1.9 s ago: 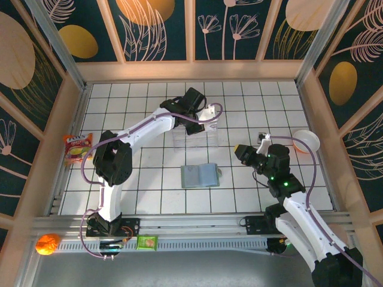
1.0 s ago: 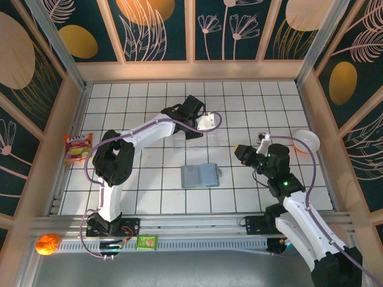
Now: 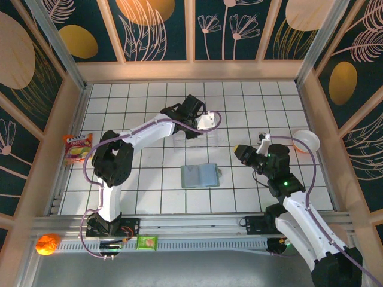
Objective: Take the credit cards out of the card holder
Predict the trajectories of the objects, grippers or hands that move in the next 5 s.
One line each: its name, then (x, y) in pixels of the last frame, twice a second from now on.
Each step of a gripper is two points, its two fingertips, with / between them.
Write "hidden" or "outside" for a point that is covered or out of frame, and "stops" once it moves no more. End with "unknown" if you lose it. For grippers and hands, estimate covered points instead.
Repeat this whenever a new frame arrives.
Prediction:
robot's left gripper: (199, 126)/(200, 131) (197, 108)/(202, 116) (157, 118)/(178, 123) (139, 146)/(157, 144) (147, 149)/(160, 148) (174, 169)/(176, 169) (183, 175)/(183, 175) (184, 176)/(184, 176) (185, 175)/(185, 175) (206, 175)/(206, 175) (200, 165)/(203, 166)
robot's right gripper: (234, 147)/(237, 148) (230, 149)/(234, 151) (197, 174)/(205, 172) (185, 179)/(193, 175) (189, 177)/(190, 177) (190, 172)/(191, 172) (189, 172)/(190, 172) (197, 170)/(201, 169) (210, 160)/(218, 160) (211, 161)/(220, 161) (208, 164)/(216, 164)

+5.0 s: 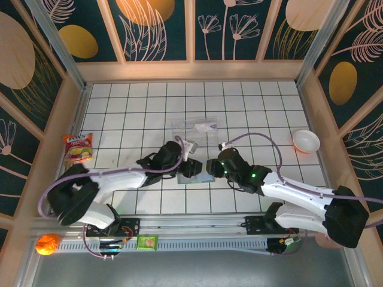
robot's left gripper: (200, 165)/(203, 166) (181, 169)/(184, 170) (182, 169)/(183, 169) (183, 170)/(183, 170) (183, 170)/(183, 170) (183, 170)/(183, 170) (183, 167)/(183, 167) (182, 171)/(182, 171) stops
robot's right gripper: (209, 164)/(216, 164) (197, 170)/(199, 170) (197, 173)/(201, 173) (189, 169)/(193, 169) (189, 172)/(194, 172) (190, 172)/(195, 172) (191, 165)/(196, 165) (192, 170)/(196, 170) (193, 172)/(196, 172) (196, 171)/(196, 171) (202, 170)/(202, 171)

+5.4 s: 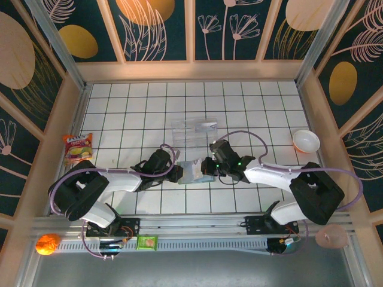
white credit card: (198, 169) (198, 171) (199, 170) (200, 165) (200, 156) (195, 149) (192, 148) (195, 141) (200, 128) (205, 115) (209, 121)
robot's left gripper: (182, 171)/(182, 171) (184, 171)/(184, 171) (184, 172)/(184, 172) (184, 171)/(184, 171) (181, 151)/(185, 153) (186, 151)/(188, 154) (187, 152)/(187, 153) (189, 148)/(189, 148) (194, 125)/(194, 125) (200, 117)/(200, 117) (203, 124)/(203, 124)
robot's right gripper: (202, 168)/(203, 168) (201, 172)/(205, 173) (202, 172)/(204, 173) (208, 166)/(209, 166) (208, 154)/(208, 154) (202, 150)/(202, 150) (198, 150)/(198, 150) (204, 150)/(205, 150) (221, 153)/(223, 153) (226, 155)/(227, 155) (230, 155)/(232, 155)

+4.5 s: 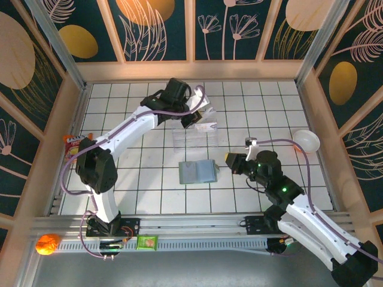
white credit card: (205, 115) (209, 121) (208, 124) hidden hidden hidden (206, 126) stops
robot's left gripper: (200, 116)/(200, 116) (203, 124)/(203, 124) (201, 126)/(201, 126) (201, 127)/(201, 127) (201, 129)/(201, 129) (199, 124)/(201, 130) (198, 111)/(203, 119) (161, 107)/(183, 113) (143, 142)/(162, 142) (143, 149)/(161, 148) (141, 150)/(159, 148)
robot's right gripper: (226, 155)/(227, 155) (230, 155)/(232, 155) (232, 154)/(234, 155) (232, 155)/(234, 155) (232, 155)/(233, 155) (232, 155)/(233, 155) (226, 159)/(229, 160) (212, 143)/(212, 143) (207, 133)/(207, 133) (205, 127)/(205, 127) (198, 141)/(202, 141)

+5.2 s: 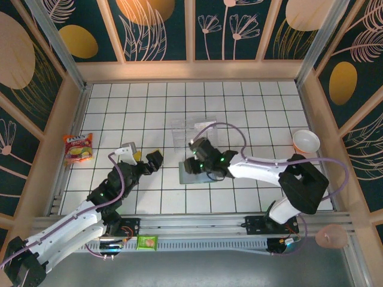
robot's left gripper: (140, 152)/(158, 150) (140, 155)/(158, 153) (144, 156)/(159, 155) (169, 166)/(171, 166) (182, 171)/(182, 171) (182, 176)/(182, 176) (183, 176)/(183, 176) (207, 174)/(207, 174) (200, 165)/(202, 166) (181, 171)/(181, 171) (180, 169)/(181, 169)
robot's right gripper: (187, 165)/(194, 163) (183, 177)/(190, 174) (187, 175)/(187, 175) (187, 172)/(188, 172) (187, 172)/(187, 172) (191, 173)/(191, 173) (206, 165)/(216, 165) (211, 166)/(220, 166) (208, 164)/(214, 164) (200, 172)/(202, 172) (204, 173)/(207, 173)

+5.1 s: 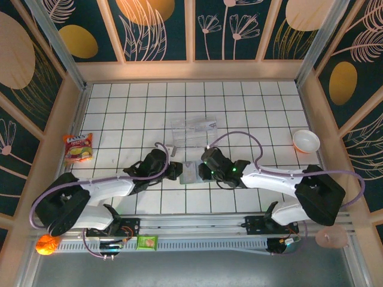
green card holder: (198, 172) (198, 172) (198, 172) (199, 172) (204, 171) (206, 170) (206, 170) (205, 170) (205, 170) (203, 169) (202, 169)
white credit card: (189, 172) (189, 172) (189, 172) (190, 172) (195, 171) stops
robot's left gripper: (180, 166)/(182, 166) (182, 168)/(184, 169) (181, 169)/(182, 169) (182, 168)/(182, 168) (181, 168)/(181, 168) (185, 166)/(187, 166) (189, 171)/(189, 171) (187, 172)/(187, 172) (186, 172)/(186, 172) (185, 171)/(185, 171) (186, 166)/(186, 166)
robot's right gripper: (201, 170)/(205, 170) (192, 167)/(196, 167) (192, 170)/(196, 170) (191, 172)/(195, 172) (197, 171)/(202, 171) (199, 169)/(205, 169) (199, 167)/(204, 167) (197, 169)/(202, 169) (198, 171)/(203, 171) (204, 168)/(210, 168) (200, 165)/(205, 165)

